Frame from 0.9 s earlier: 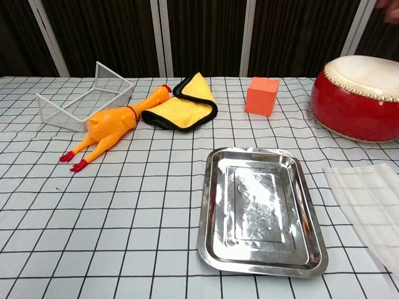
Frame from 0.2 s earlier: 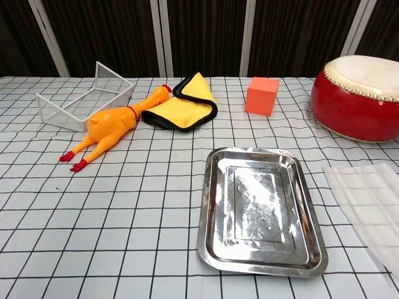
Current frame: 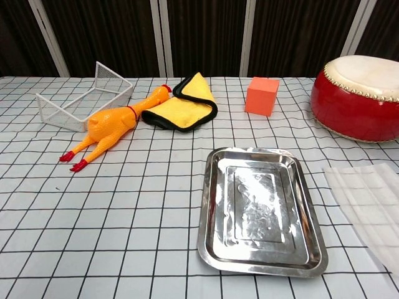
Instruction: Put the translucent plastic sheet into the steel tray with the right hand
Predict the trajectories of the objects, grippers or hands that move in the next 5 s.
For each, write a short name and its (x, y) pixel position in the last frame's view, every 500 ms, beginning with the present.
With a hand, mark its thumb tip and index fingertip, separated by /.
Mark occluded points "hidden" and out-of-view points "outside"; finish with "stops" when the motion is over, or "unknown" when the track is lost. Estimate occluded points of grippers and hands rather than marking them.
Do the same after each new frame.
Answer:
translucent white plastic sheet: (383, 215) (383, 215) (383, 215) (381, 212) (374, 210) (362, 195) (330, 146) (288, 201) (282, 212) (265, 202) (254, 198)
right five-fingered robot hand: outside outside outside outside outside outside (361, 115)/(359, 110) (335, 177)/(332, 174) (344, 217)/(341, 215) (315, 214)/(313, 211) (296, 214)/(294, 210)

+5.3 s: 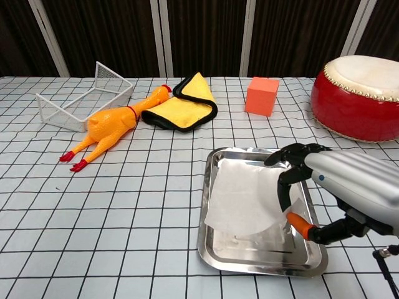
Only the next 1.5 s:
translucent white plastic sheet: (249, 197) (251, 201) (256, 208) (257, 210)
right five-fingered robot hand: (289, 215)/(287, 211) (290, 214)/(277, 197) (314, 211)/(283, 171) (345, 205)/(310, 161)

